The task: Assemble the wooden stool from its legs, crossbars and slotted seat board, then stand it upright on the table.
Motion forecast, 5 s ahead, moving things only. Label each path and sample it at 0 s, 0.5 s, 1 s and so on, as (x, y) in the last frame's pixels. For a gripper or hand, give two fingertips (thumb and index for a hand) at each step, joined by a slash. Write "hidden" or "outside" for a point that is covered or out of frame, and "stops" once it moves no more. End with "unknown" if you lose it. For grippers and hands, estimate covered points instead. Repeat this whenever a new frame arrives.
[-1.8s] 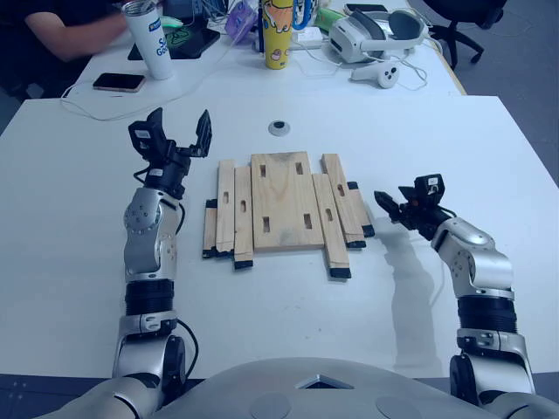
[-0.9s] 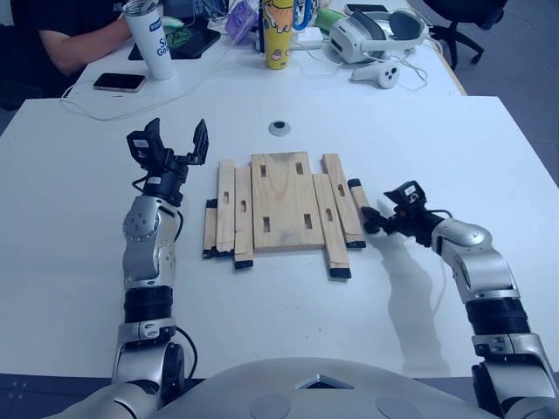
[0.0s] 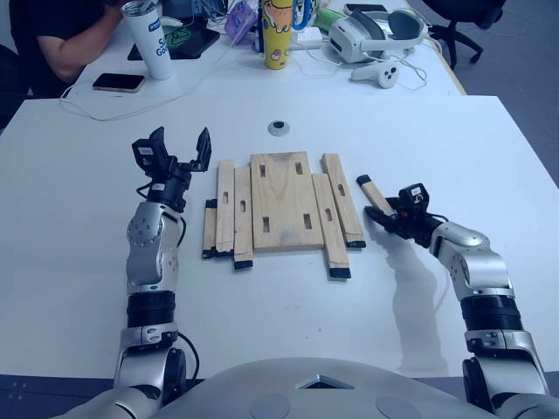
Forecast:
short wooden crossbar with black ends: (377, 202) (382, 197) (331, 140) (311, 149) (295, 157) (296, 157) (288, 150) (247, 162) (222, 180) (220, 191) (225, 192)
left gripper: (162, 127)/(206, 127) (166, 127)/(209, 127) (242, 118)/(266, 100) (262, 123)/(278, 106) (278, 128)/(289, 113) (280, 132)/(290, 124) (264, 115)/(275, 118) (215, 133)/(227, 135) (191, 156)/(202, 158) (193, 168)/(203, 170) (206, 166)/(216, 168)
right gripper: (365, 208)/(386, 198) (376, 200)/(390, 195) (326, 148)/(341, 141) (308, 160)/(323, 150) (293, 169)/(307, 157) (294, 168)/(308, 156) (299, 175)/(313, 162) (329, 183)/(343, 172) (344, 184)/(359, 175) (338, 184)/(354, 173) (335, 188)/(350, 177)

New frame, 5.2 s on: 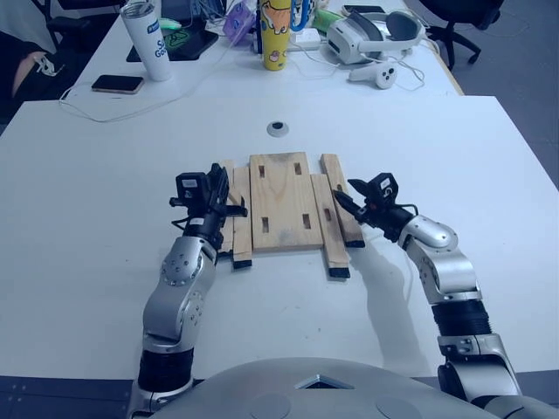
short wooden crossbar with black ends: (227, 192) (225, 193) (227, 186) (221, 178) (219, 176) (219, 176) (219, 175) (218, 174) (221, 174) stops
slotted wooden leg: (242, 216) (241, 216) (237, 214) (225, 207) stops
slotted wooden leg: (224, 208) (224, 208) (219, 207) (208, 206) stops
left gripper: (215, 164)/(224, 168) (211, 168)/(220, 172) (216, 160)/(225, 165) (218, 152)/(225, 159) (215, 151)/(222, 157) (214, 153)/(221, 159) (216, 148)/(223, 155) (196, 165)/(221, 168) (194, 89)/(211, 89) (217, 70)/(227, 68) (223, 100)/(232, 100)
right gripper: (333, 190)/(348, 180) (321, 202)/(336, 190) (317, 198)/(332, 186) (307, 199)/(324, 186) (307, 208)/(323, 195) (306, 207)/(321, 195) (306, 204)/(321, 192) (303, 204)/(318, 192) (301, 201)/(315, 189) (298, 199)/(312, 186) (295, 198)/(310, 185)

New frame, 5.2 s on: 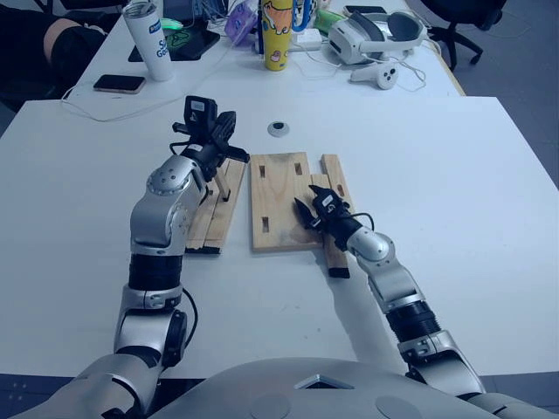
short wooden crossbar with black ends: (222, 176) (222, 177) (222, 177) (218, 175) (219, 176) (217, 176) (213, 158) (220, 130) (246, 127) (273, 125) (277, 134)
slotted wooden leg: (224, 205) (225, 205) (225, 205) (225, 203) (225, 203) (224, 203) (224, 185) (238, 159) (273, 160) (307, 161) (312, 171)
left gripper: (225, 113)/(234, 113) (225, 111)/(234, 111) (222, 115)/(230, 114) (203, 65)/(218, 67) (193, 122)/(222, 123) (192, 149)/(212, 149) (197, 130)/(205, 135) (198, 96)/(207, 102) (220, 88)/(230, 95) (242, 80)/(252, 88) (245, 89)/(253, 96)
right gripper: (294, 197)/(309, 185) (291, 195)/(305, 183) (285, 193)/(299, 180) (289, 193)/(303, 180) (296, 191)/(311, 179) (294, 192)/(308, 180) (303, 184)/(320, 173) (318, 168)/(338, 159) (321, 160)/(341, 149) (324, 153)/(343, 140) (329, 153)/(345, 144)

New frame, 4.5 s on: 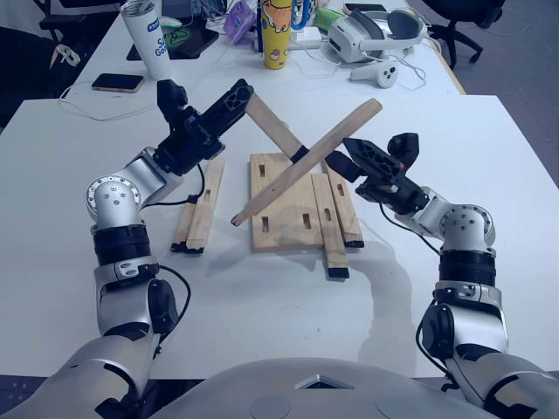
short wooden crossbar with black ends: (273, 125) (277, 134) (281, 143) (285, 152) (359, 147) (420, 107) (367, 127) (311, 151) (285, 159) (280, 169) (280, 180)
slotted wooden leg: (307, 161) (312, 171) (316, 180) (321, 189) (395, 182) (458, 143) (410, 155) (359, 164) (335, 161) (331, 165) (331, 172)
slotted wooden seat board: (285, 201) (285, 201) (285, 201) (285, 201) (285, 201) (285, 201) (284, 199) (280, 196) (274, 191) stops
left gripper: (242, 80)/(252, 88) (245, 89)/(253, 96) (248, 98)/(254, 104) (251, 107)/(254, 113) (241, 142)/(249, 158) (276, 204)/(289, 234) (292, 220)/(298, 254) (288, 216)/(292, 250) (281, 211)/(284, 244) (280, 210)/(285, 243) (281, 210)/(288, 243)
right gripper: (324, 153)/(343, 140) (329, 153)/(345, 144) (334, 154)/(346, 148) (339, 155)/(348, 153) (415, 153)/(425, 151) (481, 117)/(492, 113) (428, 123)/(435, 128) (366, 130)/(367, 145) (334, 130)/(336, 150) (328, 138)/(332, 162) (327, 150)/(331, 175)

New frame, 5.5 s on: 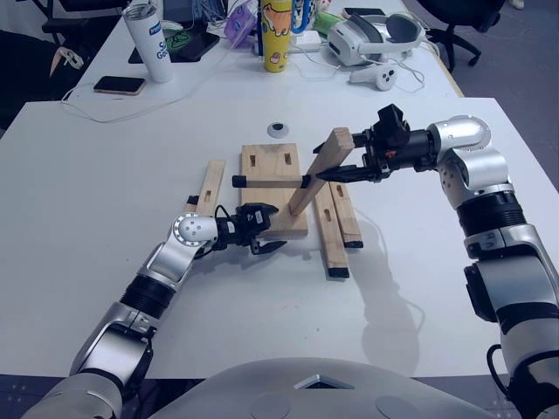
short wooden crossbar with black ends: (271, 182) (265, 172) (266, 173) (261, 174) (263, 172) (263, 173) (263, 172) (265, 166) (266, 160) stops
slotted wooden leg: (320, 173) (311, 166) (314, 167) (309, 167) (311, 166) (311, 167) (311, 166) (311, 159) (312, 152) stops
slotted wooden seat board: (272, 190) (269, 185) (272, 184) (267, 185) (270, 184) (270, 184) (269, 183) (270, 178) (270, 173) stops
left gripper: (279, 209)/(287, 242) (281, 210)/(289, 242) (284, 208)/(293, 240) (279, 203)/(291, 233) (280, 203)/(292, 232) (278, 201)/(290, 230) (277, 200)/(291, 229) (276, 196)/(292, 223) (271, 193)/(290, 219) (260, 203)/(285, 226) (263, 204)/(288, 227)
right gripper: (314, 151)/(316, 175) (310, 151)/(304, 174) (326, 194)/(322, 216) outside (280, 43)/(277, 46) outside (252, 86)/(248, 90) outside (354, 171)/(354, 172) (339, 224)/(354, 219) (336, 224)/(354, 218)

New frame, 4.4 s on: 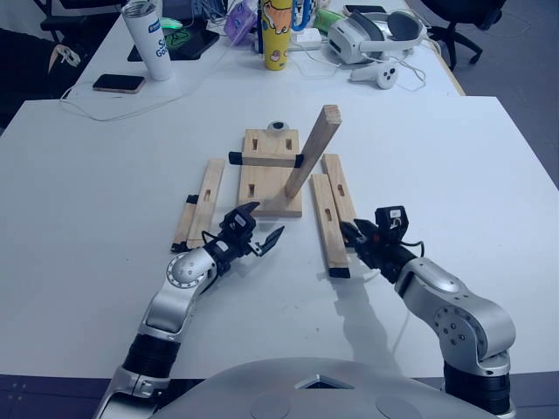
slotted wooden leg: (330, 225) (330, 223) (330, 220) (330, 218) (330, 219) (338, 190) (361, 118) (384, 46) (359, 71) (301, 161) (280, 200)
left gripper: (259, 203)/(284, 226) (263, 204)/(288, 227) (266, 205)/(291, 228) (269, 208)/(293, 230) (270, 210)/(294, 232) (272, 208)/(295, 231) (274, 207)/(293, 229) (276, 206)/(291, 228) (270, 189)/(276, 205) (257, 161)/(252, 169) (256, 161)/(247, 164)
right gripper: (340, 224)/(354, 219) (336, 224)/(354, 218) (333, 223)/(354, 217) (329, 229)/(351, 222) (324, 240)/(346, 232) (333, 214)/(356, 207) (359, 150)/(384, 145) (385, 85)/(412, 83) (374, 114)/(395, 107) (337, 205)/(350, 190) (325, 246)/(334, 226)
hand on the left: outside outside outside outside outside outside outside (54, 93)/(58, 98) (58, 92)/(61, 97) (65, 89)/(67, 95) outside

